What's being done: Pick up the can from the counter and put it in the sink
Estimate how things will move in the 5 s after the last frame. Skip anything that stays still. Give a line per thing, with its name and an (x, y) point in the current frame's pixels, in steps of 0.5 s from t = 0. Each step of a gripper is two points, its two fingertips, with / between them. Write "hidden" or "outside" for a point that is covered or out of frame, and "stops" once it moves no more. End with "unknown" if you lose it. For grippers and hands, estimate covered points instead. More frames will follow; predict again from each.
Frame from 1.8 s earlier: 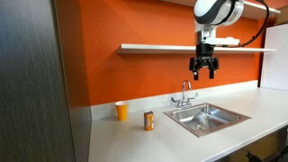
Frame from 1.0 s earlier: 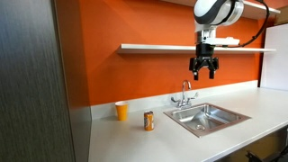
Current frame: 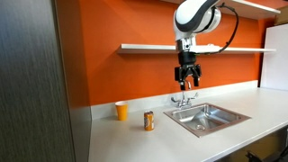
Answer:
gripper: (195, 86)/(184, 90) (184, 92)/(173, 96) (176, 101)/(166, 106) (172, 108)/(161, 113) (167, 113)/(157, 118) (163, 113)/(153, 118) (161, 113)/(151, 118) (159, 113)/(149, 118) (157, 115)/(148, 120) (155, 115)/(145, 120) (153, 115)/(144, 120)

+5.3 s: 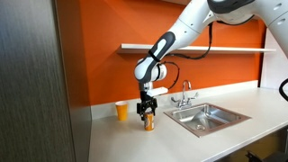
orange soda can: (149, 121) (149, 121) (148, 120) (150, 115) (153, 110) (164, 107) (177, 105) (187, 106) (194, 107) (195, 110) (197, 114)
gripper: (153, 115)/(144, 120) (151, 117)/(145, 120) (151, 116)/(145, 120) (150, 111)/(144, 114) (155, 106)/(149, 109) (167, 103)/(161, 105) (179, 102)/(173, 104) (190, 102)/(183, 104) (198, 104)/(191, 106) (201, 106)/(194, 108) (203, 112)/(195, 113)

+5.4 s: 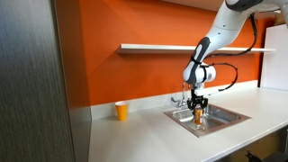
orange soda can: (198, 116) (198, 119) (197, 122) (197, 124) (197, 126) (197, 128) stops
gripper: (202, 113)/(195, 115) (202, 116)/(194, 118) (200, 121)/(193, 123) (201, 124)/(193, 126) (201, 126)/(193, 128) (201, 128)/(193, 129) (201, 129)/(193, 130) (201, 128)/(193, 130) (202, 125)/(191, 127) (200, 117)/(189, 119) (199, 109)/(188, 110)

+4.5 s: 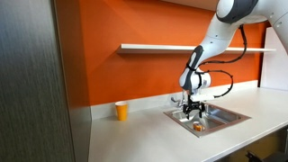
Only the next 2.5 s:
gripper: (200, 118)/(189, 119) (199, 109)/(188, 111) (201, 107)/(190, 108) (205, 108)/(192, 110) (212, 110)/(199, 112) (213, 111)/(200, 113)

